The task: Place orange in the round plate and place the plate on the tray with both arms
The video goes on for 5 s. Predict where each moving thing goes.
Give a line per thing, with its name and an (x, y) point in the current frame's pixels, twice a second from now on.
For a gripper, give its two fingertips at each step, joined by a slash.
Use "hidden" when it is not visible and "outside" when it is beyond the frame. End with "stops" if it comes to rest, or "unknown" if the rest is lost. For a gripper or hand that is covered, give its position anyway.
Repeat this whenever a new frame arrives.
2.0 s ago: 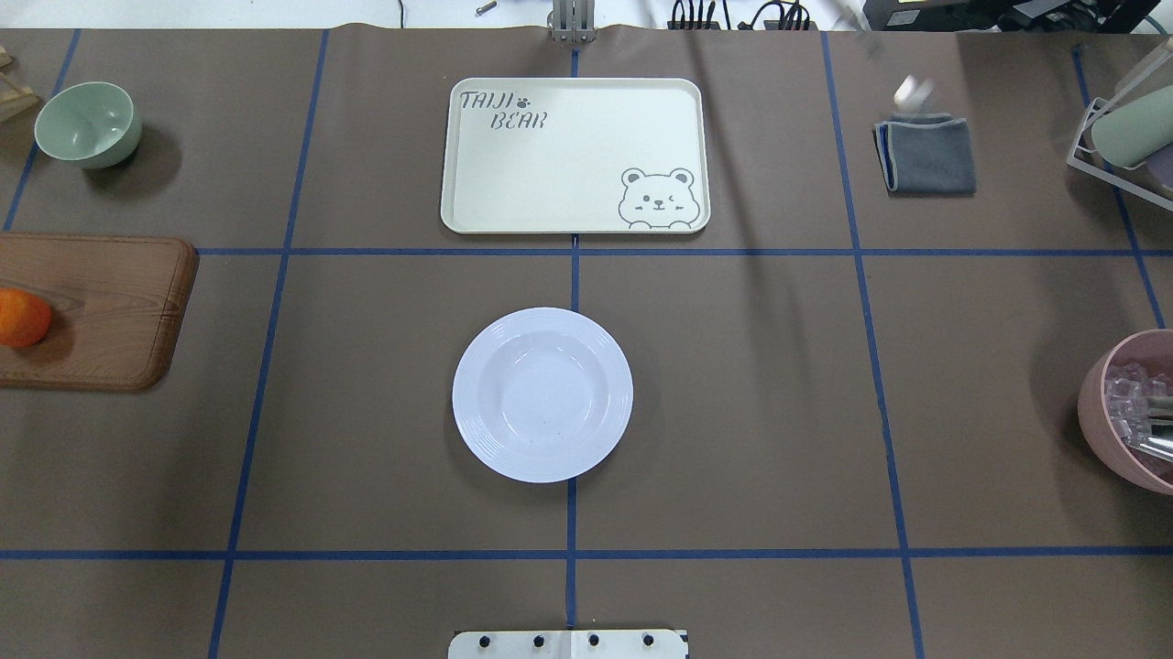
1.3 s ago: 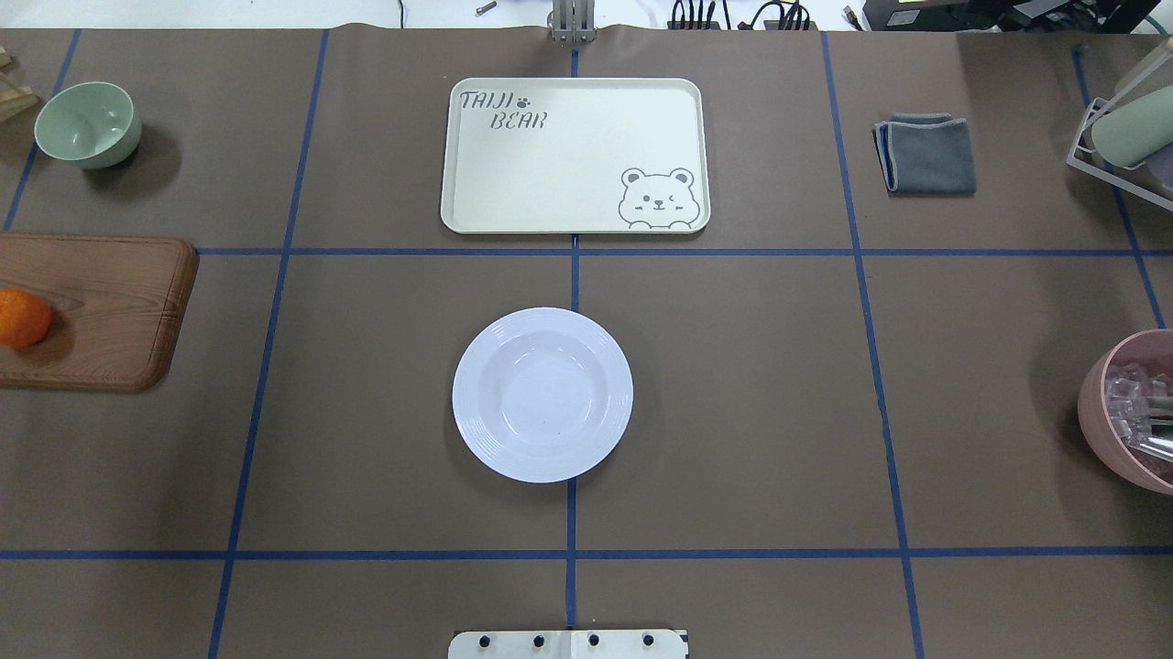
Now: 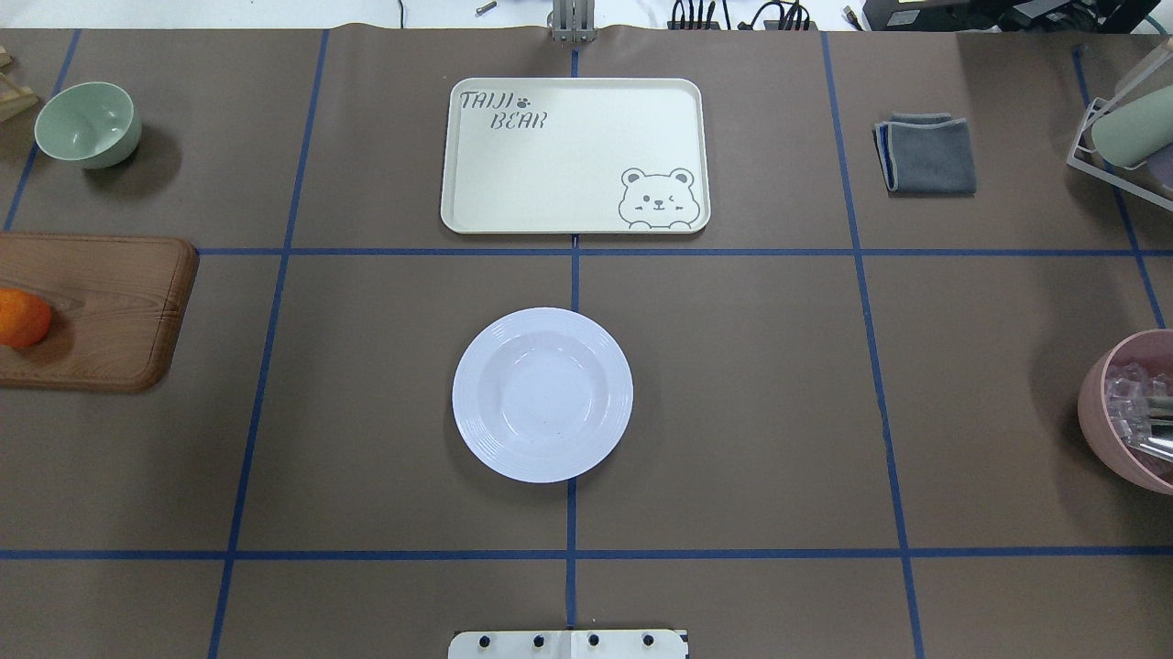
orange: (18, 318) (18, 318) (18, 318) (18, 318) (22, 317) (51, 298) (194, 205) (356, 256) (479, 326) (548, 375) (551, 387)
robot's left gripper: outside outside outside/(32, 286) outside/(47, 306) outside/(57, 320) (32, 291)/(82, 295) (174, 215)/(232, 211) (385, 292)/(443, 279) (493, 356)/(548, 343) (525, 382)/(577, 369) (513, 384)/(578, 371)
robot's right gripper: outside outside outside outside outside outside (1110, 246)/outside (1015, 216)/(1081, 223) (898, 201)/(958, 221) (833, 214)/(890, 236) (801, 226)/(855, 249)

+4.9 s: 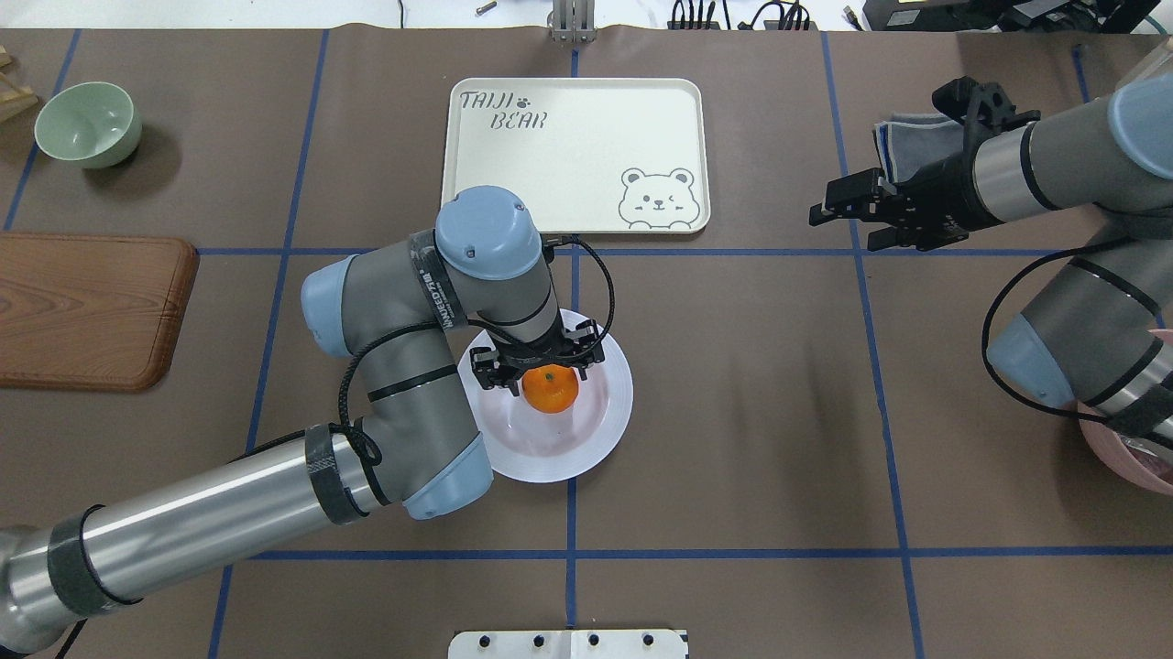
orange: (550, 386) (553, 389) (554, 390) (554, 390) (554, 390) (554, 390) (554, 390) (550, 389) (536, 381) (514, 362) (499, 295)
white round plate: (543, 394) (543, 394) (543, 394) (543, 394) (543, 394) (543, 394) (543, 394) (539, 393) (526, 389) (506, 377) (503, 311)
robot's left gripper: (523, 388)/(579, 375) (459, 343)/(529, 333) (331, 218)/(402, 205) (246, 159)/(318, 147) (223, 158)/(295, 146) (196, 158)/(269, 148) (127, 157)/(203, 153) (58, 162)/(136, 166) (15, 151)/(96, 158) outside/(56, 157) outside/(27, 172)
robot's right gripper: (811, 220)/(866, 244) (758, 252)/(813, 273) (670, 315)/(717, 338) (628, 342)/(674, 369) (597, 363)/(642, 392) (584, 386)/(630, 413) (571, 383)/(617, 410) (565, 376)/(610, 403) (567, 379)/(596, 397) (565, 376)/(571, 380) (554, 323)/(558, 326)

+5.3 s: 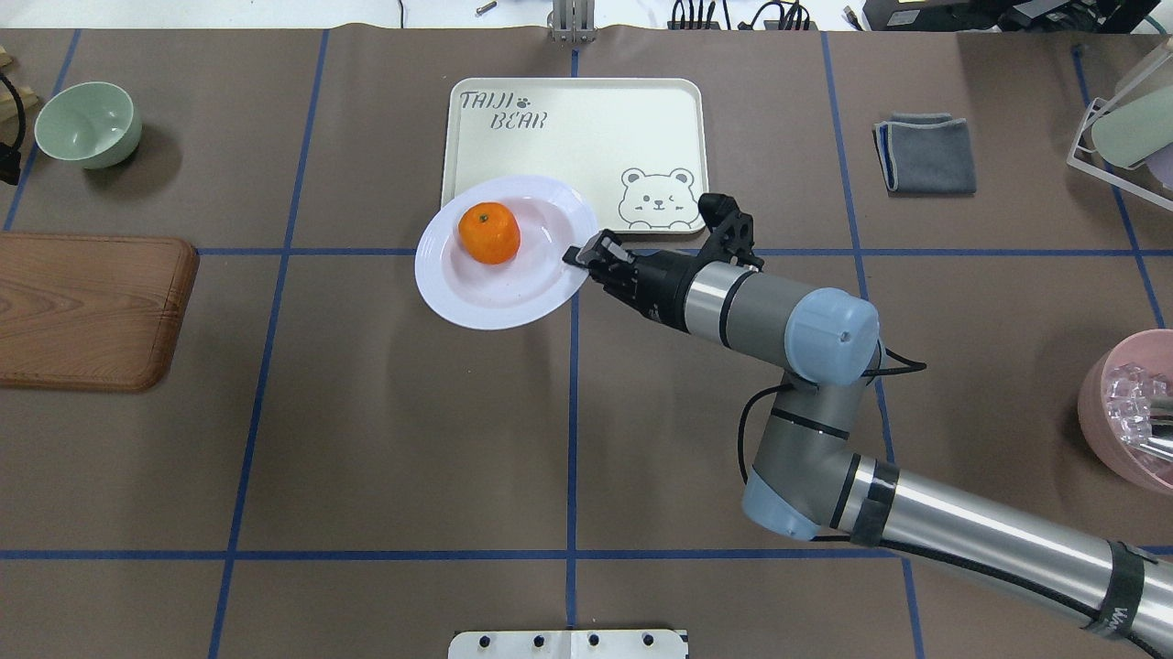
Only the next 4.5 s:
orange: (489, 232) (530, 174) (570, 115) (568, 122) (577, 126) stops
white round plate: (506, 251) (543, 189) (581, 126) (578, 132) (588, 143) stops
robot's left gripper: outside/(18, 176) outside/(9, 180) outside/(9, 181) outside/(3, 180) outside outside outside outside outside outside
robot's right gripper: (566, 257)/(569, 260) (615, 165)/(617, 169) (631, 137)/(633, 141) (625, 125)/(639, 144) (702, 122)/(757, 152) (918, 140)/(987, 143) outside outside outside outside

